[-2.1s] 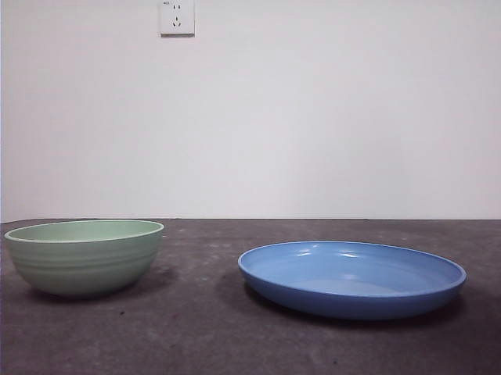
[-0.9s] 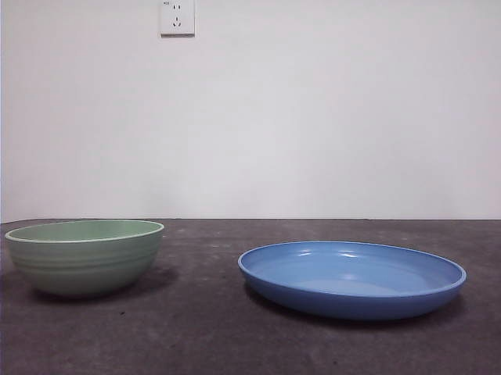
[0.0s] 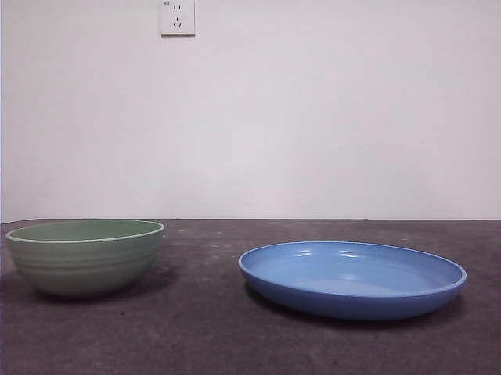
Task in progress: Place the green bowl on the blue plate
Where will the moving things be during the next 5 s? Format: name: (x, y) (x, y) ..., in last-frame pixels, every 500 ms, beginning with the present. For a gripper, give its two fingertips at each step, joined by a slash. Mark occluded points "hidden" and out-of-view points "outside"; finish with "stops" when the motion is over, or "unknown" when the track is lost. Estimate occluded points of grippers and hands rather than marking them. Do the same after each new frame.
green bowl: (85, 257) (85, 257) (85, 257) (85, 257) (85, 257) (85, 257) (83, 255) (128, 217) (232, 193) (333, 210) (348, 250)
left gripper: outside outside (0, 66)/(63, 37) (0, 159)/(70, 132) (1, 234)/(66, 211) (3, 262)/(63, 245) (19, 261)/(39, 255) (71, 216)/(80, 214) (173, 190)/(181, 188) (270, 207)/(277, 204) (278, 239)/(294, 237)

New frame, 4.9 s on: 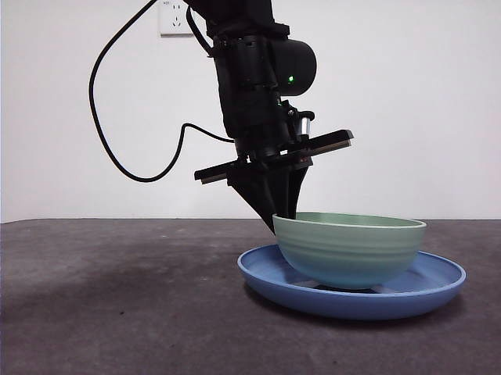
left gripper: (281, 238)/(288, 237) (265, 240)/(318, 232) (227, 101)/(299, 70) outside outside outside outside outside outside outside outside
right gripper: outside outside outside outside outside (475, 4)/(499, 43) (444, 29)/(499, 70) (427, 105)/(499, 147) (425, 182)/(486, 220) (413, 236)/(452, 261) (414, 256)/(429, 262)

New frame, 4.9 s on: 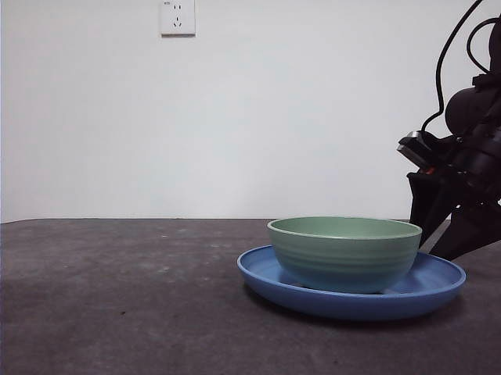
green bowl: (344, 254) (340, 248) (267, 186) (218, 234) (222, 248) stops
blue plate: (352, 280) (347, 274) (272, 210) (223, 260) (225, 274) stops
right gripper: (412, 252)/(427, 259) (421, 273)/(431, 271) (346, 204)/(354, 203) (305, 248)/(313, 246) (300, 256)/(322, 257) (318, 143)/(369, 168) (399, 25)/(454, 33) outside outside outside outside

